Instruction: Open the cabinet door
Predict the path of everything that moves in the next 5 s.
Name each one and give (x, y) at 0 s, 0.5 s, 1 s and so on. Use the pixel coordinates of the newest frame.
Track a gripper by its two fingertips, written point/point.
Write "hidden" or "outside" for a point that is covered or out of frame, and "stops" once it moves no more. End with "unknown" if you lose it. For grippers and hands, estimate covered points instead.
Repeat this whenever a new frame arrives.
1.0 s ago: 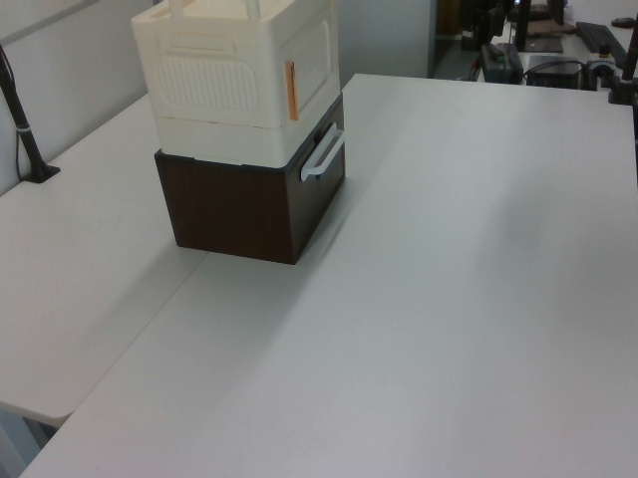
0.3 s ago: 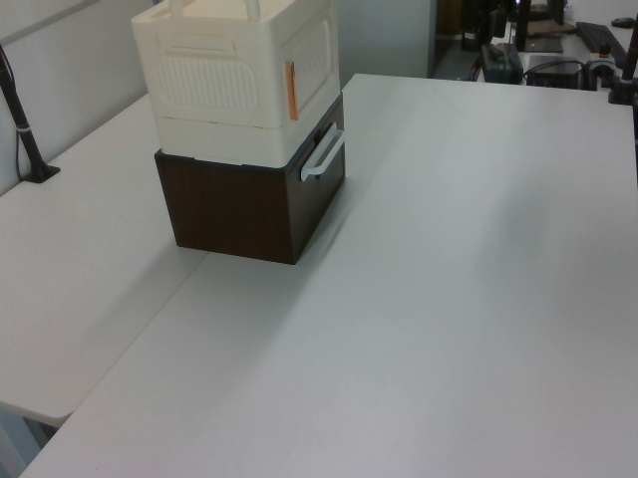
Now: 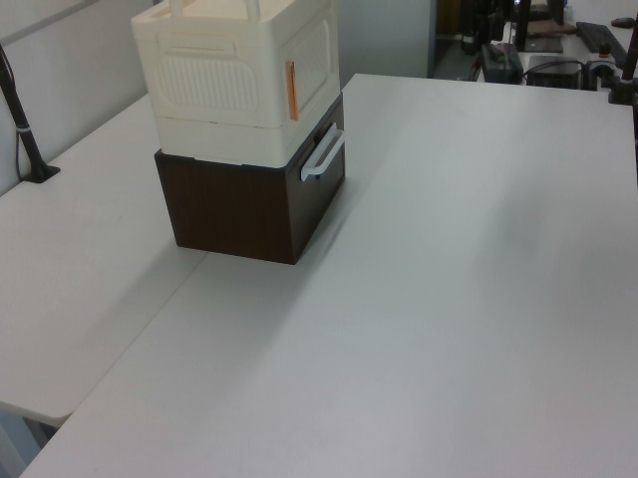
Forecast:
cream cabinet door with orange handle: (308, 64) (308, 64) (308, 64) (308, 64) (308, 64) (308, 64) (308, 64) (308, 64) (320, 65) (360, 60) (388, 52)
gripper: (497, 40)/(472, 54) (493, 40)/(468, 54) (450, 48)/(433, 65) (369, 63)/(355, 81) (319, 77)/(305, 98) (306, 76)/(292, 93) (295, 86)/(285, 99) (292, 89)/(287, 96) (318, 92)/(313, 99) (412, 78)/(405, 92) (492, 28)/(478, 46)

